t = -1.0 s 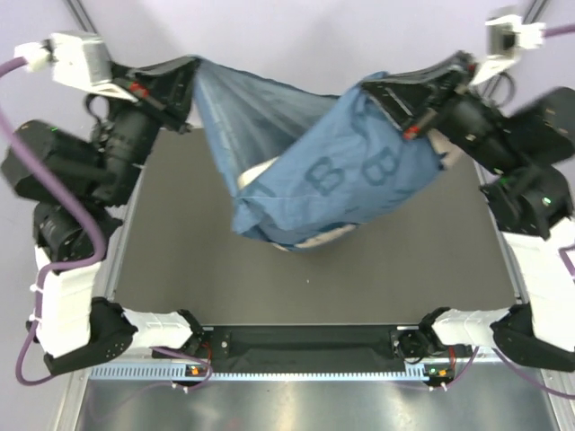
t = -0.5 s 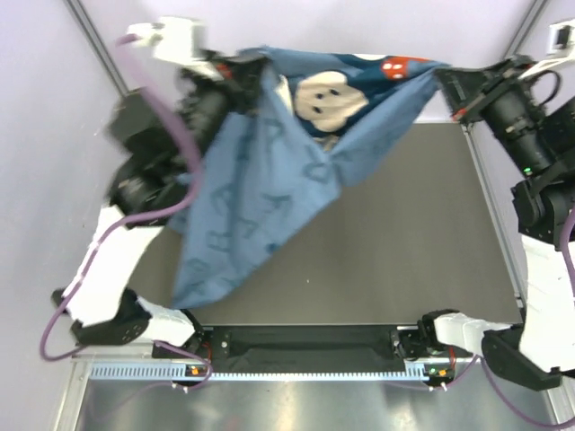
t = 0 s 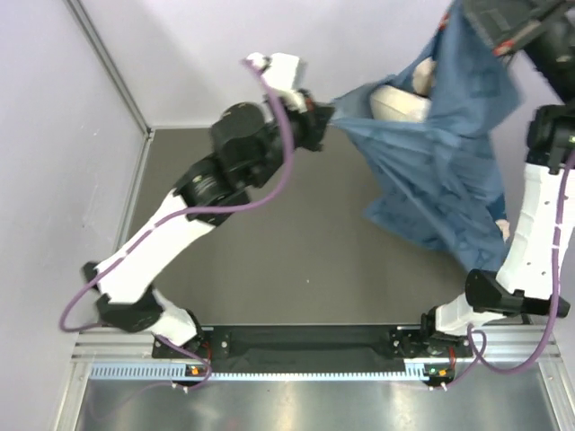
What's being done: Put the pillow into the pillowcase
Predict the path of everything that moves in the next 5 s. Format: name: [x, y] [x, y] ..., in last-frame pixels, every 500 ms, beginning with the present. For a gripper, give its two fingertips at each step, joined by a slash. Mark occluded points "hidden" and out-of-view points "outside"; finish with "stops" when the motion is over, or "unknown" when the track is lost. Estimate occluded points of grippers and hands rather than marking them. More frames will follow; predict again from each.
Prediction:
blue cartoon pillowcase: [440, 148] [360, 252] [357, 252] [353, 253] [347, 250] [350, 250] [350, 248] [349, 247] [340, 241] [336, 238] [336, 238]
robot's left gripper: [331, 105]/[331, 105] [232, 212]/[264, 211] [194, 198]/[230, 187] [161, 198]/[198, 183] [148, 204]/[185, 188] [173, 198]/[210, 188] [251, 180]/[282, 177] [286, 194]/[286, 194] [232, 199]/[232, 199] [208, 185]/[219, 180] [223, 193]/[251, 183]
robot's right gripper: outside [283, 196]/[285, 195] [284, 194]/[292, 183] [231, 188]/[231, 188] [180, 223]/[193, 215] [239, 171]/[258, 162] [406, 184]/[427, 198] [419, 213]/[430, 228] [413, 202]/[413, 202] [406, 192]/[407, 194] [416, 176]/[434, 195]

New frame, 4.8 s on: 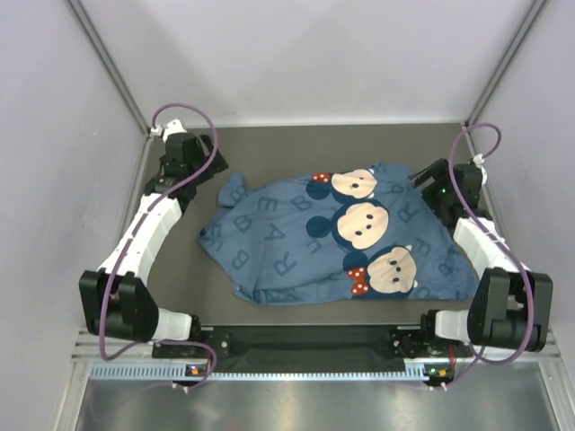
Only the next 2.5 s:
robot's left gripper: [199, 175]/[225, 161] [233, 239]/[260, 234] [234, 260]/[234, 260] [163, 259]/[183, 233] [182, 249]/[211, 232] [183, 242]/[209, 229]
robot's right gripper: [411, 178]/[427, 198] [417, 192]/[439, 209] [410, 208]/[433, 224] [410, 209]/[432, 225] [408, 211]/[433, 222] [432, 212]/[462, 220]

